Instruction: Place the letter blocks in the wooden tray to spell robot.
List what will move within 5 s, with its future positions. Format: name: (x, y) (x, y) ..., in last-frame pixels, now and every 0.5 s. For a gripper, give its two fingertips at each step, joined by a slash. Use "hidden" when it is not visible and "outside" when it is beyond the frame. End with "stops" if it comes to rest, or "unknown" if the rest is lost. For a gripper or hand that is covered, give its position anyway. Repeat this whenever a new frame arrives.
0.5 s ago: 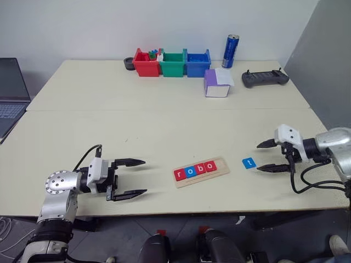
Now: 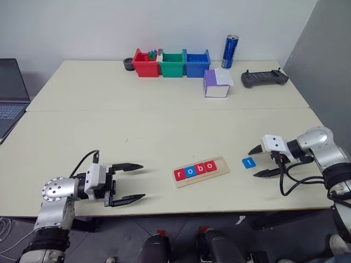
blue letter t block: (249, 163) (239, 163) (228, 163) (222, 163) (220, 164) stops
right gripper: (248, 154)/(253, 175) (238, 155)/(243, 172) (229, 156)/(233, 168) (222, 157)/(227, 168) (220, 158)/(224, 168) (219, 157)/(223, 167) (219, 154)/(224, 167) (220, 148)/(227, 168) (219, 152)/(227, 175) (212, 155)/(220, 177) (209, 155)/(217, 177)

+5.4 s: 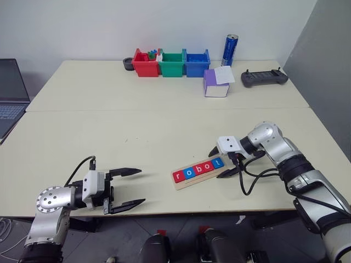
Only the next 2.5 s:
blue letter t block: (218, 163) (220, 162) (224, 163) (225, 162) (225, 162) (228, 163)
wooden tray: (200, 173) (201, 169) (205, 166) (206, 165) (206, 165) (209, 165)
red letter r block: (179, 176) (180, 170) (184, 163) (184, 162) (184, 162) (187, 162)
blue letter o block: (189, 173) (191, 168) (194, 163) (195, 163) (195, 162) (198, 163)
red letter b block: (199, 169) (201, 166) (204, 163) (205, 163) (205, 162) (208, 163)
red letter o block: (208, 167) (210, 164) (214, 163) (215, 163) (215, 162) (218, 163)
left gripper: (142, 170)/(146, 199) (141, 170)/(145, 199) (141, 169)/(145, 197) (142, 166)/(145, 195) (142, 166)/(145, 194) (137, 157)/(142, 184)
right gripper: (208, 157)/(216, 178) (212, 156)/(217, 175) (217, 156)/(218, 175) (218, 155)/(219, 175) (216, 155)/(218, 176) (244, 141)/(244, 164)

